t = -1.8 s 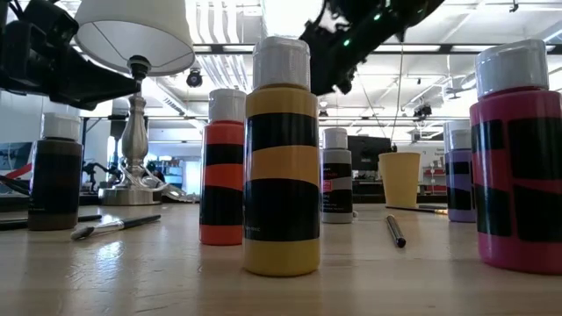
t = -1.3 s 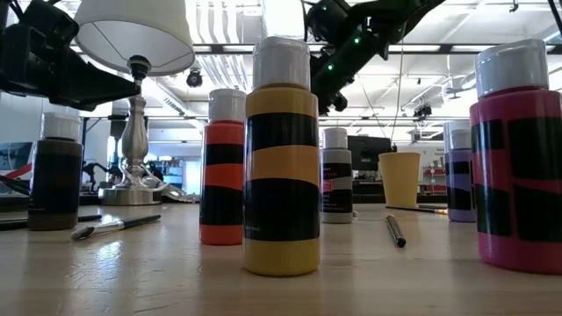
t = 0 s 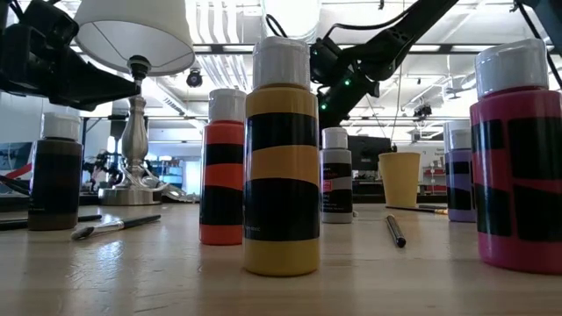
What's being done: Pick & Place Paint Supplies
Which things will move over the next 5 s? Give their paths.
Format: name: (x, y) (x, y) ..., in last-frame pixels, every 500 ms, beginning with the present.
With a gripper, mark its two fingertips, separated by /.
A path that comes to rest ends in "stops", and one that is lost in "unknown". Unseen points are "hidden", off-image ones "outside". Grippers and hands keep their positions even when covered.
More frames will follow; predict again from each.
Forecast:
robot's right gripper: (286, 156)/(293, 156) (285, 155)/(293, 156) (284, 153)/(294, 154) (286, 130)/(295, 132) (303, 82)/(307, 84) (363, 67)/(364, 68) (411, 96)/(412, 97) (438, 72)/(437, 75) (486, 65)/(486, 66) (508, 70)/(507, 71) (510, 87)/(502, 93)

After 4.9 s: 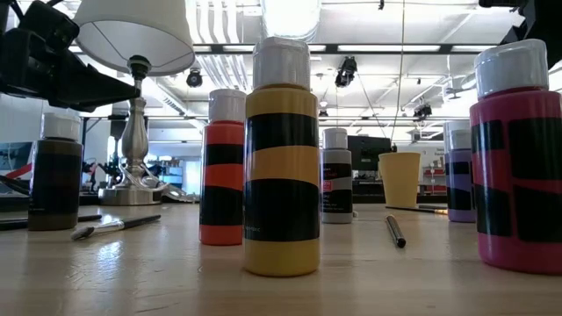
purple paint bottle: (462, 171) (462, 171) (462, 171) (462, 171) (462, 171) (462, 171) (462, 171) (450, 157) (391, 103) (360, 101) (328, 100)
robot's right gripper: (511, 82)/(506, 87) (488, 118)/(480, 122) (470, 126)/(467, 132) (462, 147)/(462, 153) (450, 145)/(451, 151) (451, 147)/(452, 152) (454, 149)/(454, 152) (448, 131)/(447, 136) (379, 60)/(380, 67) (342, 41)/(345, 47) (321, 73)/(325, 77)

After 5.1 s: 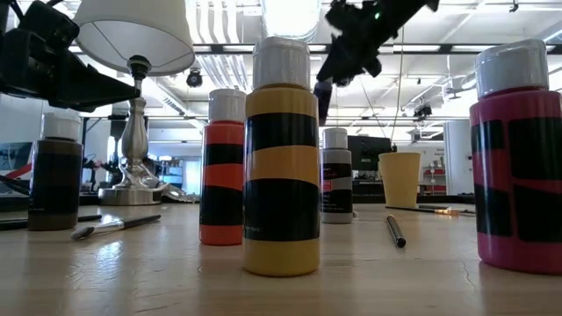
robot's right gripper: (318, 81)/(323, 84) (311, 110)/(316, 112) (308, 136)/(313, 136) (308, 148)/(313, 149) (309, 154)/(314, 155) (309, 157)/(315, 158) (309, 159)/(315, 160) (304, 168)/(310, 169) (303, 166)/(311, 166) (306, 154)/(314, 155) (310, 134)/(318, 135)

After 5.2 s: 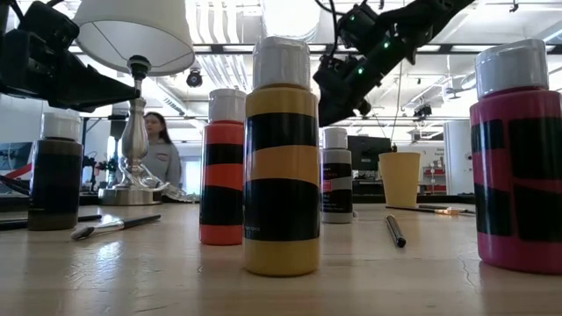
white paint bottle: (335, 176) (335, 176) (335, 176) (335, 176) (335, 176) (335, 176) (335, 176) (335, 176) (337, 174) (335, 153) (328, 117)
robot's left gripper: (137, 98)/(132, 97) (137, 98)/(132, 97) (137, 98)/(132, 97) (137, 98)/(132, 97) (137, 98)/(132, 97) (137, 98)/(132, 97) (136, 100)/(132, 99) (136, 101)/(132, 101) (136, 101)/(132, 101) (136, 101)/(132, 101) (128, 122)/(123, 118)
robot's right gripper: (311, 122)/(318, 125) (315, 77)/(319, 80) (350, 59)/(353, 63) (367, 29)/(365, 38) (365, 83)/(363, 90) (354, 112)/(352, 118) (335, 129)/(336, 133) (330, 148)/(331, 152) (328, 148)/(328, 150) (328, 123)/(329, 127) (324, 85)/(325, 91)

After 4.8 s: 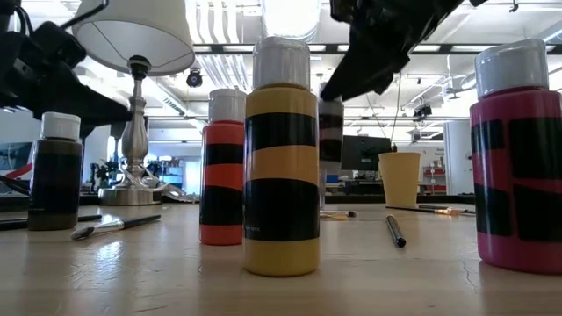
white paint bottle: (329, 124) (327, 106) (306, 93) hidden hidden (310, 104) (312, 119) hidden hidden hidden hidden
robot's left gripper: (128, 121)/(123, 117) (137, 95)/(133, 91) (142, 13)/(137, 8) outside (170, 5)/outside (183, 10)/(176, 4) (183, 15)/(176, 9) (183, 16)/(175, 10) (183, 17)/(175, 12) stops
robot's right gripper: (324, 97)/(325, 103) (324, 77)/(324, 83) (301, 61)/(304, 66) (299, 65)/(303, 69) (300, 68)/(304, 72) (307, 86)/(311, 89) (309, 105)/(314, 108) (305, 131)/(310, 133) (305, 156)/(310, 157) (304, 162)/(309, 163) (305, 164)/(311, 165)

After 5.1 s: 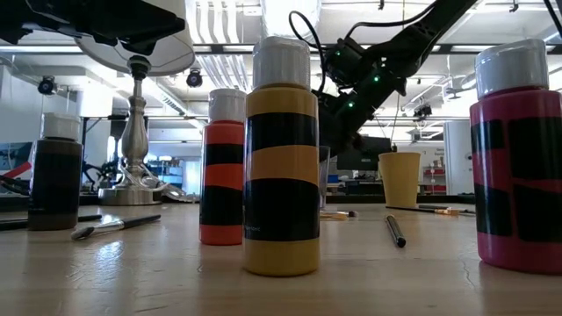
robot's right gripper: (305, 164)/(311, 165) (305, 161)/(312, 162) (301, 129)/(308, 132) (317, 47)/(320, 53) (362, 13)/(363, 24) outside outside outside outside/(527, 10) outside/(528, 58) outside/(509, 94)

